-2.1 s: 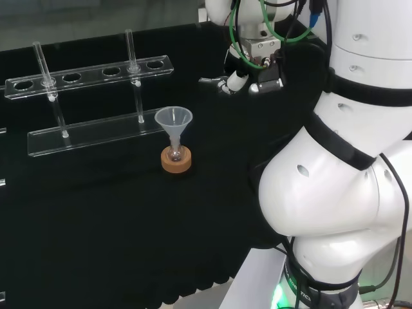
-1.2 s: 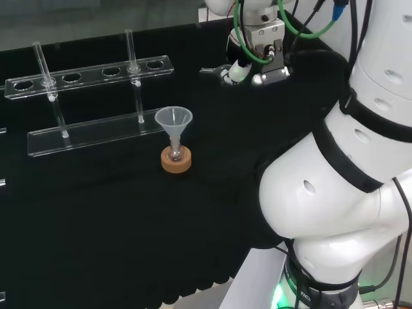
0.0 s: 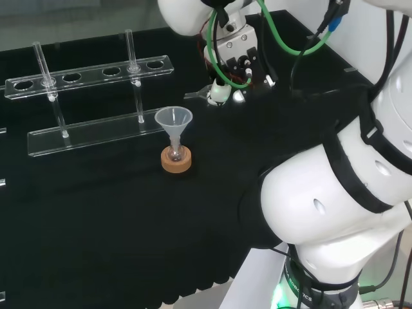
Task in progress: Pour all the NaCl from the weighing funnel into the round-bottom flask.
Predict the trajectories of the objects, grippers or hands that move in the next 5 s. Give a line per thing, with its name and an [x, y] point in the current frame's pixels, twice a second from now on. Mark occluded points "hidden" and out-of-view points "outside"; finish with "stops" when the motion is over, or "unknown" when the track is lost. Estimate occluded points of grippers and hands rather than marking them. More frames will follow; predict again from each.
clear glass weighing funnel: [206, 93] [206, 99] [204, 100] [203, 101] [201, 102] stops
robot's hand: [220, 105] [220, 110] [219, 111] [218, 111] [215, 110] [212, 108] stops

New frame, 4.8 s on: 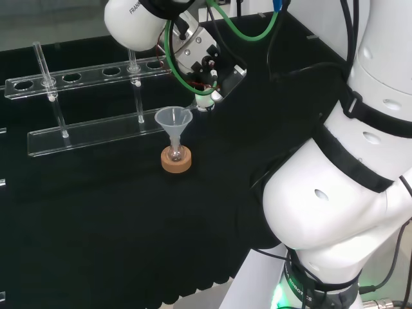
robot's hand: [214, 108] [213, 106] [212, 107] [207, 104] [208, 106] [213, 106] [211, 105] [209, 104] [209, 104] [209, 103] [206, 104]

